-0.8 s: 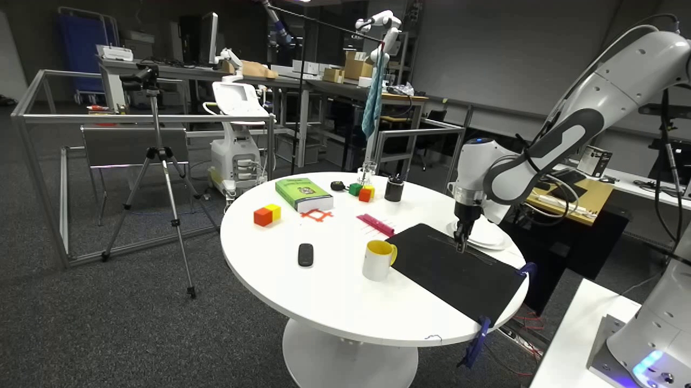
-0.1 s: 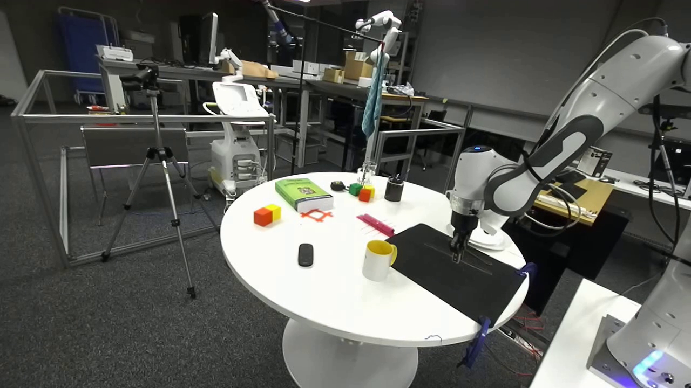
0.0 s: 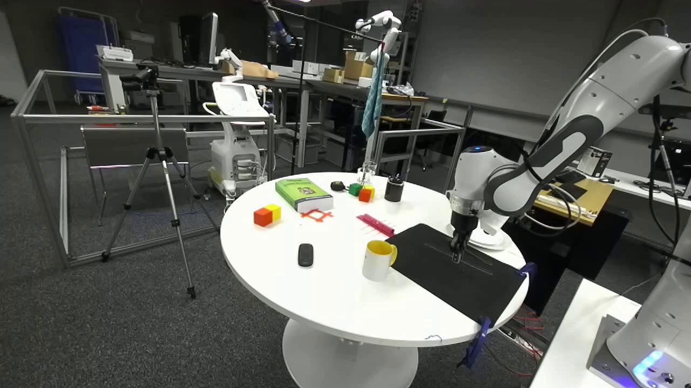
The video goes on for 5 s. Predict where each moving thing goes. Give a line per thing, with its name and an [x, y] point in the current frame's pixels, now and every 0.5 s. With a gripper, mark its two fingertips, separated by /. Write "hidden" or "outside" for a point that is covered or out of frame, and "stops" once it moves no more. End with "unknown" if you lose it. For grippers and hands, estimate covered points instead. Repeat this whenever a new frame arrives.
thin black stick: [458, 259] [457, 260] [455, 268] [449, 272] [443, 276] [440, 277] stops
gripper: [457, 259]/[455, 261] [457, 260]/[455, 262] [453, 268]/[451, 270] [448, 275]/[446, 277] [441, 275]/[439, 277] stops

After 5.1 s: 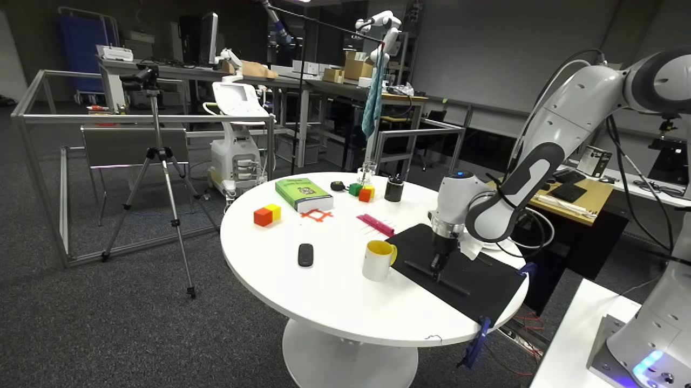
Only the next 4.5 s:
gripper: [436, 277]/[434, 280] [438, 274]/[430, 284] [438, 271]/[427, 284] [434, 265]/[421, 276] [430, 247]/[416, 256] [432, 231]/[419, 239] [447, 219]/[435, 228] [464, 209]/[452, 216] [477, 205]/[466, 213] [486, 203]/[477, 212]

